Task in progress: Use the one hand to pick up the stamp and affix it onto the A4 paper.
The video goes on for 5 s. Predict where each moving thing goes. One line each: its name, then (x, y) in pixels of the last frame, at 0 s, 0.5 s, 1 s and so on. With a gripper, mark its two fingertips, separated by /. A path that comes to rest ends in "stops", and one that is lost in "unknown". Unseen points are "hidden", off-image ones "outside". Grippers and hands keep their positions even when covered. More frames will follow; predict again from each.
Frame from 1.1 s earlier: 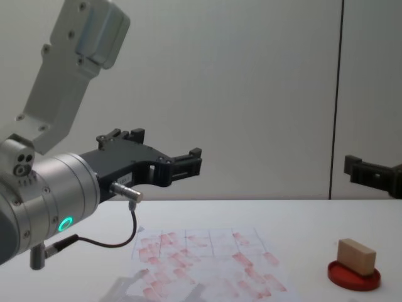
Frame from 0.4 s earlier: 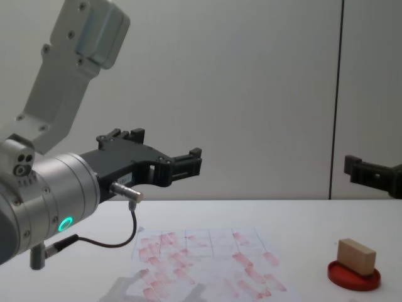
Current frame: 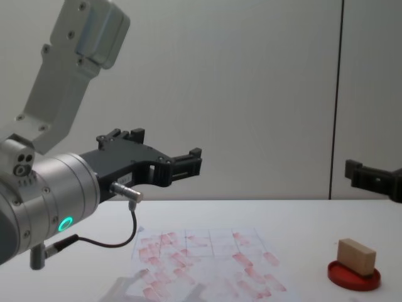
wooden block stamp: (356, 257) (356, 257) (356, 257) (356, 257) (358, 256) (360, 255) (360, 250) (335, 231) (297, 227) (263, 239) (236, 258)
robot's right gripper: (346, 169)/(401, 158) (350, 201)/(401, 188) (345, 229)/(393, 216) (339, 245)/(386, 234) (335, 251)/(377, 242) (348, 251)/(369, 246) (356, 243)/(367, 241) (334, 222)/(345, 219) (291, 218)/(301, 214) (254, 231)/(264, 226) (230, 252)/(240, 247)

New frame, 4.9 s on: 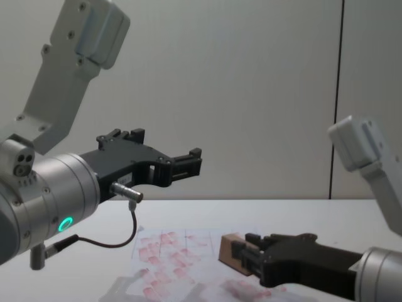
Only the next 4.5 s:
wooden block stamp: (237, 254) (231, 273) (230, 282) (234, 276) (252, 243) (292, 227) (326, 231) (347, 244) (360, 253) (362, 257)
robot's right gripper: (232, 248)/(242, 243) (225, 268)/(235, 262) (225, 277)/(235, 271) (223, 280)/(233, 274) (237, 241)/(247, 236) (285, 217)/(295, 213) (329, 224)/(340, 221) (349, 238)/(359, 234) (349, 249)/(367, 243) (338, 238)/(375, 226)

